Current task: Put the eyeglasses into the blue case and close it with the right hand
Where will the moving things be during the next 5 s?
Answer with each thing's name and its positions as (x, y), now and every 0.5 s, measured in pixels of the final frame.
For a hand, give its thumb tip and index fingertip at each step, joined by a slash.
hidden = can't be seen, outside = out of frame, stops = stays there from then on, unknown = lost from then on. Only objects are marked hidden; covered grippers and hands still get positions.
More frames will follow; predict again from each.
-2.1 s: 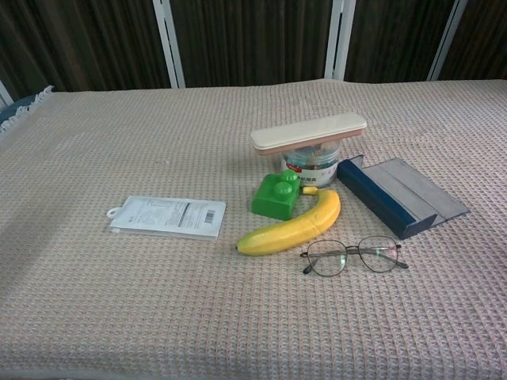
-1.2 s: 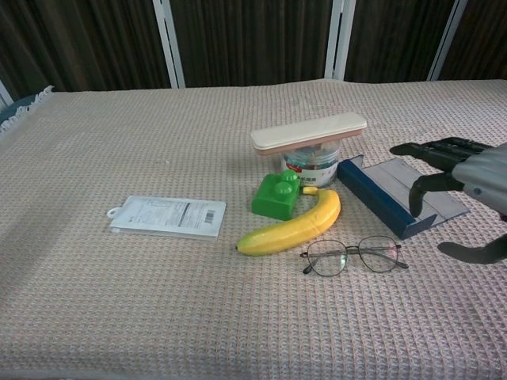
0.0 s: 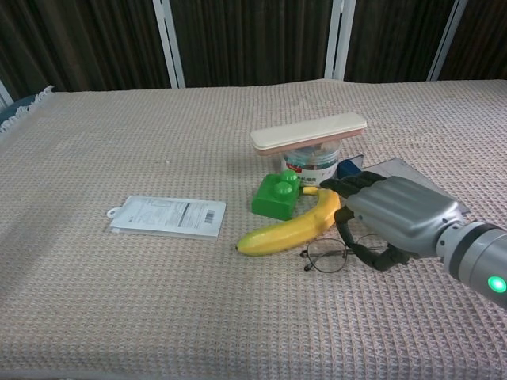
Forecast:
wire-frame eyeglasses: (353, 253) (356, 253) (366, 223) (400, 182) (443, 159) (432, 171) (418, 180) (400, 186) stops
right robot hand: (354, 248)/(351, 245) (356, 249)/(354, 245) (365, 221)/(363, 217) (400, 175)/(397, 172) (447, 157)/(444, 153) (439, 171)/(435, 167) (426, 179)/(413, 168) (410, 186)/(380, 161) (437, 178)/(414, 155) (450, 184)/(426, 169) (437, 188)/(413, 174)

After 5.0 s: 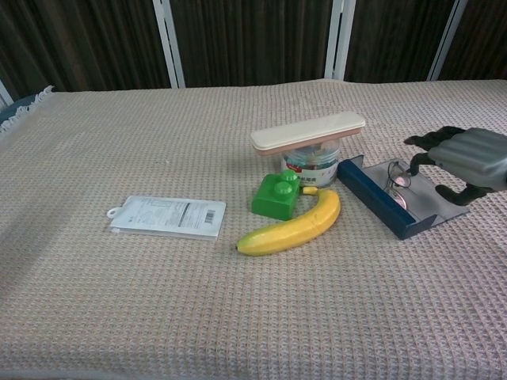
wire-frame eyeglasses: (397, 188) (391, 191) (385, 193) hidden hidden hidden (391, 202) (388, 205) (383, 208) stops
blue glasses case: (398, 196) (398, 196) (398, 196) (398, 196) (398, 196) (398, 196) (407, 200) (412, 211) (409, 219) stops
right robot hand: (437, 188)/(413, 174) (419, 189)/(397, 174) (404, 191)/(381, 176) (409, 185)/(384, 167) (419, 176)/(393, 157) (399, 171)/(380, 161) (416, 171)/(399, 165) (446, 184)/(425, 181) (471, 205)/(440, 189) (479, 225)/(439, 192) (467, 242)/(427, 214)

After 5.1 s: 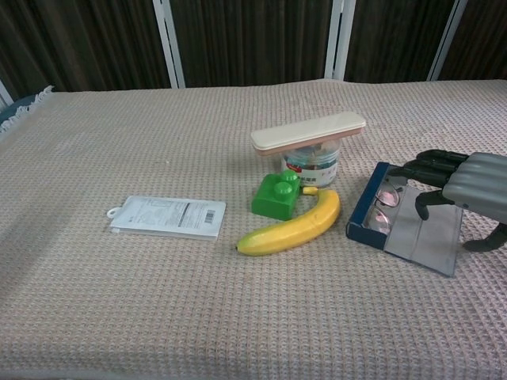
wire-frame eyeglasses: (383, 208) (383, 208) (369, 203) (380, 204) (382, 204) (378, 202) (385, 207) (416, 231) (409, 237) (387, 225) (385, 226)
blue glasses case: (409, 220) (409, 220) (392, 211) (383, 208) (387, 209) (390, 208) (400, 213) (437, 236) (425, 238) (396, 225) (391, 221)
right robot hand: (464, 245)/(425, 218) (456, 243)/(426, 219) (438, 226)/(421, 212) (417, 204)/(410, 204) (424, 209)/(418, 208) (432, 216)/(428, 209) (444, 222)/(441, 215) (486, 244)/(481, 237) (471, 242)/(467, 234) (433, 219)/(430, 212) (402, 207)/(395, 194)

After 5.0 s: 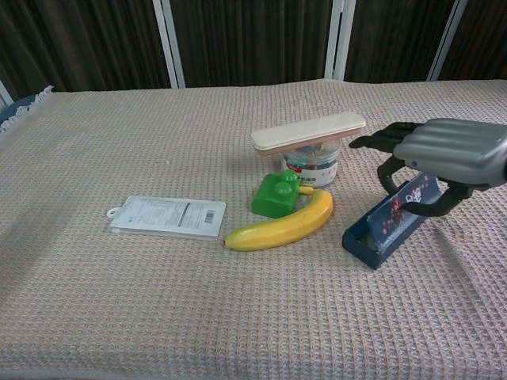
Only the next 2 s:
right robot hand: (402, 207)/(395, 194) (383, 199)/(378, 194) (377, 191)/(350, 175) outside outside

